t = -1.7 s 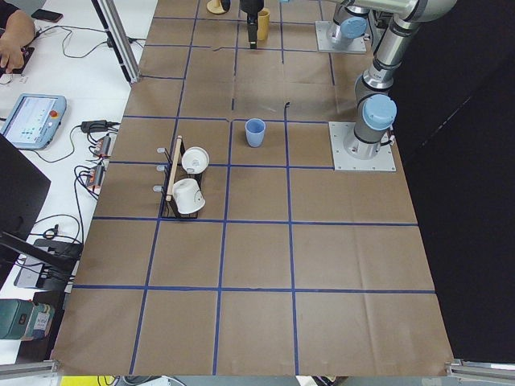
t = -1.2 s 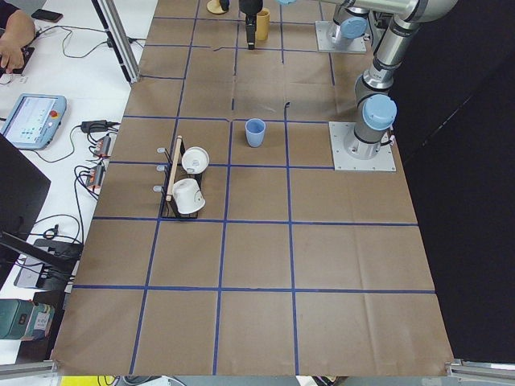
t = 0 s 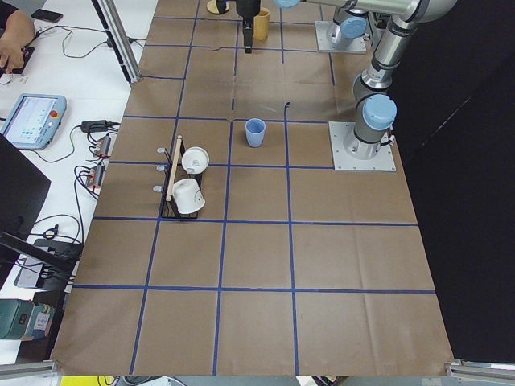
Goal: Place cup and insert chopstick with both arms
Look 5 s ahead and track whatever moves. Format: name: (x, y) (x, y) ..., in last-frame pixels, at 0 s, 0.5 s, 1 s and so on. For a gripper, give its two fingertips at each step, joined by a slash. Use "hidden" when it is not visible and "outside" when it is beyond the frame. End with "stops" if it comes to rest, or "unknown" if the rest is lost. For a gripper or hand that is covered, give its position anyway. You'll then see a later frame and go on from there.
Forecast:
light blue cup: (255, 133) (255, 133) (255, 133) (255, 133) (255, 133) (255, 132) (250, 119) (245, 107) (240, 95) (238, 85) (235, 76)
robot's left gripper: (247, 56)/(248, 39) (247, 77)/(246, 59) (251, 114)/(252, 97) (254, 136)/(254, 118) (255, 142)/(255, 125) (258, 143)/(258, 130) (257, 137)/(257, 136) (248, 120)/(248, 119) (241, 93)/(241, 93) (236, 71)/(236, 70) (239, 71)/(238, 70)
robot's right gripper: outside outside (252, 1)/outside (250, 3)/outside (250, 1)/outside (250, 5)/outside (250, 6)/outside (249, 7)/outside (251, 5)/(251, 4) (250, 3)/(250, 2) outside

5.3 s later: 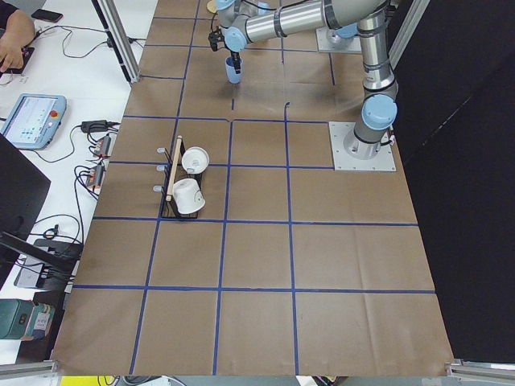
pink chopstick: hidden hidden hidden (236, 18) (231, 28) (228, 35) (227, 39) (230, 48) (227, 52) stops
robot's left gripper: (238, 74)/(237, 66) (234, 67)/(232, 52) (246, 60)/(246, 44) (249, 52)/(249, 36) (249, 51)/(249, 36) (249, 51)/(249, 36) (249, 50)/(249, 34) (251, 50)/(251, 34) (252, 50)/(252, 34) (250, 52)/(251, 36) (249, 52)/(250, 36)
robot's right gripper: outside outside outside outside (229, 9)/(229, 8) (227, 15)/(228, 14) (227, 20)/(227, 19) (229, 28)/(230, 27) (229, 31)/(231, 27) (226, 24)/(231, 16) (234, 5)/outside

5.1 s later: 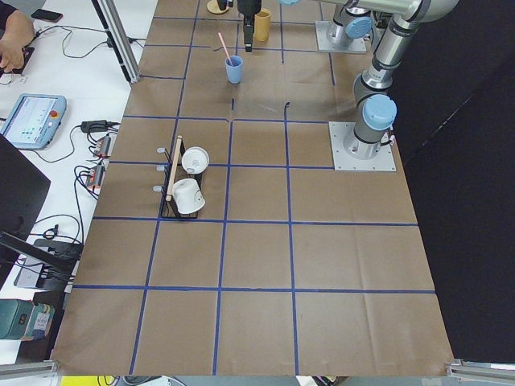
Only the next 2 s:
robot's right gripper: (236, 4)/outside outside outside stops

